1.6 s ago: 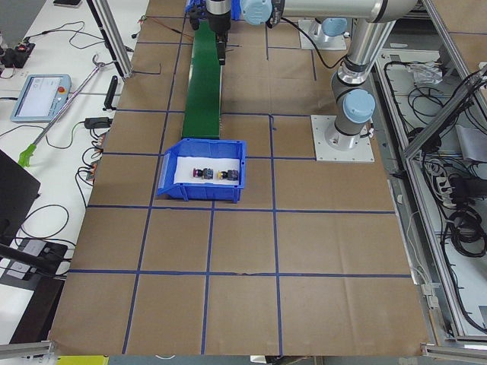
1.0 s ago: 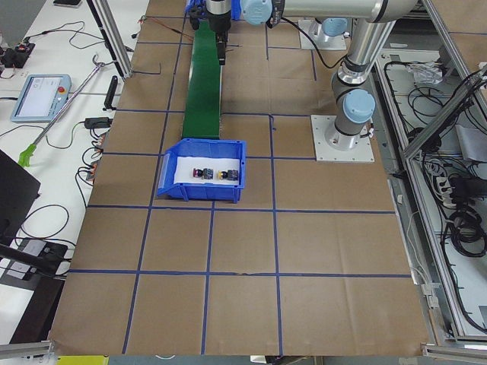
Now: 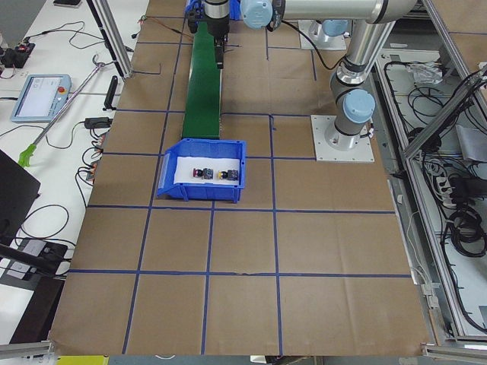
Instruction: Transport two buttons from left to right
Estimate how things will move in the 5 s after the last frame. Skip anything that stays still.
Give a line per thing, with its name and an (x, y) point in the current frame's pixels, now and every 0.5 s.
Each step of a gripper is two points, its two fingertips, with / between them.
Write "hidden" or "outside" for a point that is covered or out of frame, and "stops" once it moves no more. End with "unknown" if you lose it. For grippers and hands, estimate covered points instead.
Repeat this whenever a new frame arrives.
yellow-capped push button: (228, 175) (228, 175) (228, 175) (228, 175) (228, 175) (228, 175) (228, 175) (228, 176) (229, 176) (227, 164) (225, 151)
robot's left gripper: (220, 69)/(221, 53) (215, 95)/(217, 77) (220, 132)/(221, 111) (220, 151)/(221, 130) (222, 166)/(223, 146) (223, 178)/(224, 159) (223, 182)/(224, 163) (223, 181)/(224, 165) (226, 180)/(226, 174) (225, 173)/(225, 166) (223, 156)/(223, 149)

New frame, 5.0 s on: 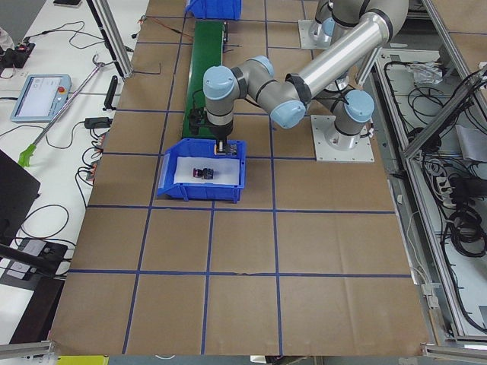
yellow-capped push button: (225, 150) (216, 124) (209, 106) (206, 108) (203, 111) (201, 111) (201, 108) (201, 104) hidden hidden hidden
robot's left gripper: (222, 155)/(223, 147) (211, 130)/(211, 123) (204, 106)/(205, 100) (197, 110)/(197, 105) (198, 117)/(199, 111) (195, 116)/(196, 105) (194, 110)/(195, 94) (189, 98)/(191, 81) (183, 119)/(185, 102) (187, 153)/(191, 134) (197, 166)/(200, 145)

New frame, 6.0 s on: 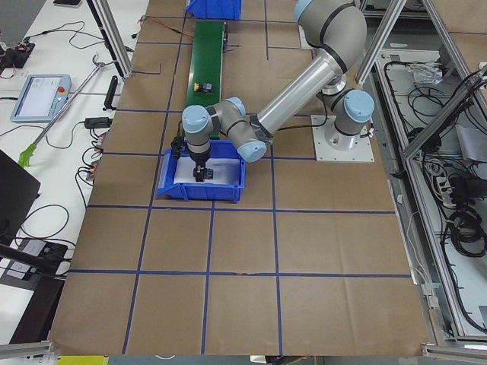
yellow-capped push button: (202, 87) (203, 84) (203, 81) (203, 79) (203, 76) (204, 73) (204, 70) (204, 68) hidden hidden hidden
red-capped push button: (203, 173) (203, 173) (203, 173) (199, 171) (199, 156) (199, 138) (199, 120) (199, 101) (200, 104) (200, 109) (199, 114)
robot's left gripper: (202, 180)/(205, 162) (202, 181)/(205, 164) (203, 179)/(204, 169) (199, 176)/(200, 168) (199, 163)/(200, 154) (202, 150)/(202, 141) (200, 124)/(200, 116) (201, 105)/(200, 98) (202, 112)/(201, 105) (203, 120)/(202, 113) (199, 119)/(199, 109)
robot's right gripper: outside outside outside outside outside outside outside outside (229, 6)/outside (224, 7)/outside (223, 8)/outside

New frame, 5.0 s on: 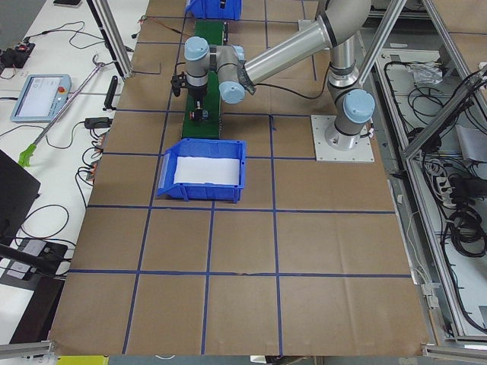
yellow-capped push button: hidden hidden (205, 54) (205, 51) (206, 48) (206, 45) (206, 43) (206, 40) (207, 37) (207, 35) hidden
red-capped push button: (199, 115) (199, 111) (200, 108) (200, 104) (200, 100) (201, 97) (201, 94) (202, 91) (202, 87) (202, 84) (202, 81)
robot's left gripper: (199, 119)/(198, 108) (197, 109)/(196, 93) (202, 84)/(202, 68) (211, 68)/(213, 53) (217, 69)/(219, 54) stops
robot's right gripper: (223, 8)/outside (222, 7)/outside (223, 7)/outside (217, 14)/(219, 4) (206, 24)/(208, 15) (205, 32)/(208, 23) (206, 34)/(208, 26) (207, 36)/(209, 27) (210, 41)/(212, 32) (209, 41)/(211, 35) (205, 25)/(206, 21)

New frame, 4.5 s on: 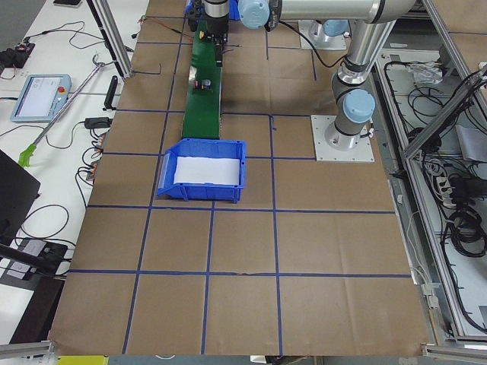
red-capped push button: (202, 84) (202, 81) (202, 78) (203, 75) (203, 72) (204, 68) (204, 65) (204, 62) (204, 59) (204, 56) (204, 53)
robot's right gripper: (210, 41)/(211, 35) (205, 27)/(206, 23) outside outside outside (226, 3)/(226, 0) (229, 6)/(229, 2) (230, 5)/(231, 0) outside outside outside

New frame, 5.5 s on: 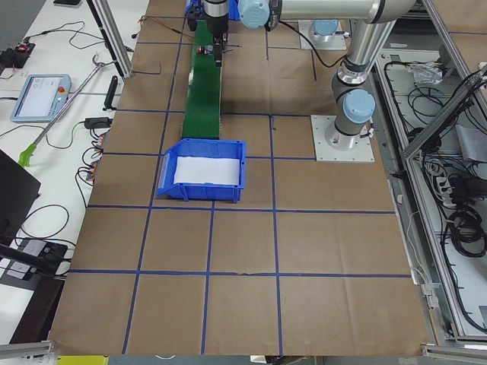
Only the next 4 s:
red-capped push button: (205, 50) (205, 47) (205, 44) (206, 41) (206, 38) (206, 36) (206, 28) hidden hidden
robot's right gripper: outside (224, 2)/outside (222, 15)/(223, 5) (211, 24)/(213, 14) (206, 34)/(208, 25) (206, 40)/(209, 31) (206, 34)/(207, 30) (204, 2)/outside outside

